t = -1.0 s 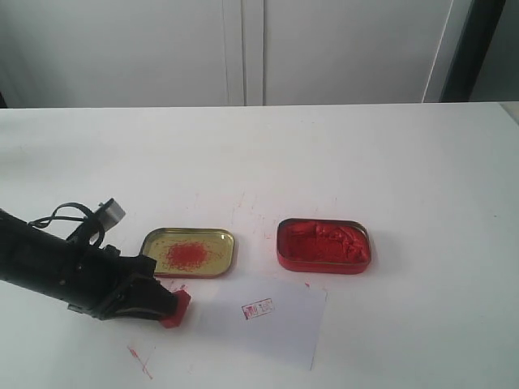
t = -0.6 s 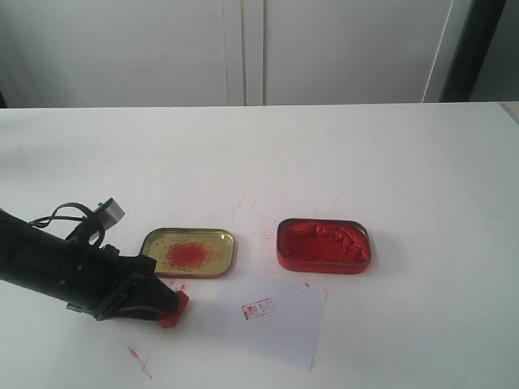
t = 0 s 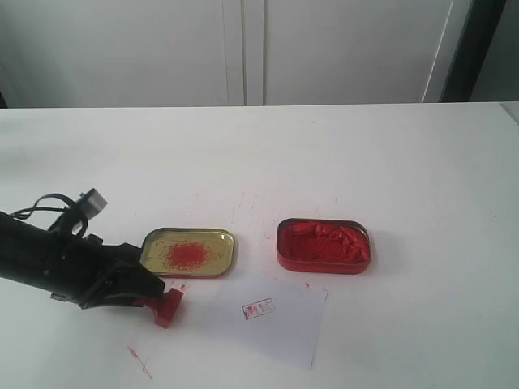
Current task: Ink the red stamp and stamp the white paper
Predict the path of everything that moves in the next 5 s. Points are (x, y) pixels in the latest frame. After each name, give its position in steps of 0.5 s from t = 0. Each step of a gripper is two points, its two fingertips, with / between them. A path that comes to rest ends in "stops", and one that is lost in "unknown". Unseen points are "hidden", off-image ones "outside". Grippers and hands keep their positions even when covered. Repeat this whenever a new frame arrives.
robot's left gripper: (145, 304)/(167, 291) (114, 268)/(125, 262) (116, 268)/(118, 268) (53, 265)/(56, 265) outside outside outside outside outside outside outside

